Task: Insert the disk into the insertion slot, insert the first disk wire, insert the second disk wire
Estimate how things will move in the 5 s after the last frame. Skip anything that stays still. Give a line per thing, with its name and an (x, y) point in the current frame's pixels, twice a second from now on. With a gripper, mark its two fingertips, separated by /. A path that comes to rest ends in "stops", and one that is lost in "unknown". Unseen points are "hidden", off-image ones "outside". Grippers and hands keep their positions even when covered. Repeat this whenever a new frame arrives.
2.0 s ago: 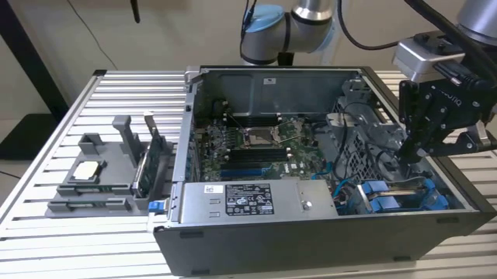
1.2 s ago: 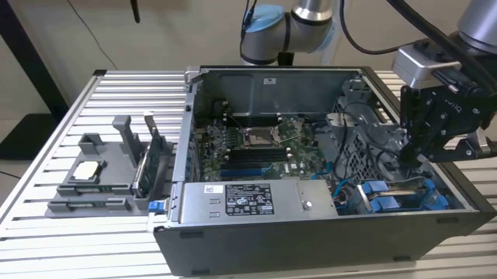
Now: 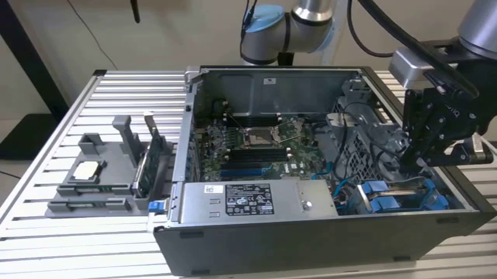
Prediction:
gripper: (408, 164)/(411, 169) (408, 164)/(411, 169) (408, 165)/(411, 170) (408, 166)/(411, 171) (408, 168)/(411, 173) (408, 169)/(411, 174) (408, 170)/(411, 175) (409, 172)/(412, 177) (411, 173)/(415, 178) stops

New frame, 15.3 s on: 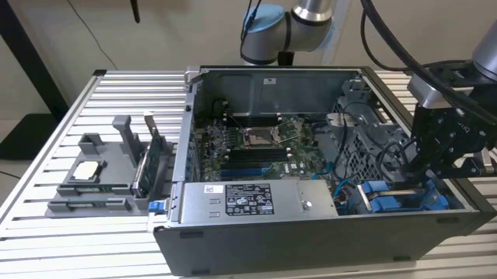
gripper: (414, 170)/(420, 179) (415, 169)/(421, 178) (417, 167)/(423, 176) (420, 163)/(426, 172) (423, 158)/(430, 168) (426, 155)/(433, 164) (428, 152)/(435, 161) (428, 152)/(435, 161) (429, 150)/(436, 160) (430, 149)/(437, 158) (433, 148)/(440, 157)

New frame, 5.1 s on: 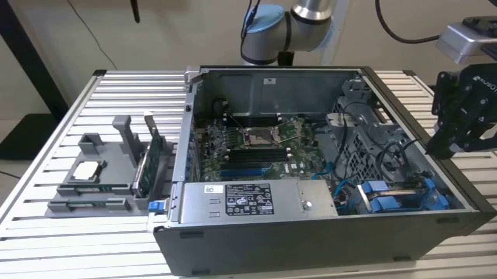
gripper: (434, 147)/(441, 156) (439, 146)/(446, 155) (444, 146)/(451, 155) (445, 145)/(452, 154) (441, 141)/(448, 149) (436, 135)/(442, 143) (434, 133)/(441, 141) (433, 133)/(440, 141) (432, 133)/(438, 141) (432, 137)/(439, 145) (433, 140)/(439, 148)

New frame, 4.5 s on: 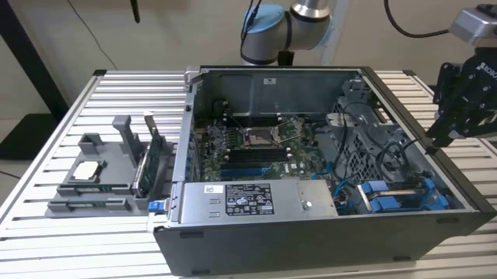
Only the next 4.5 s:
gripper: (432, 137)/(439, 145) (433, 140)/(439, 148) (431, 142)/(438, 150) (430, 144)/(436, 151) (431, 146)/(433, 150) stops

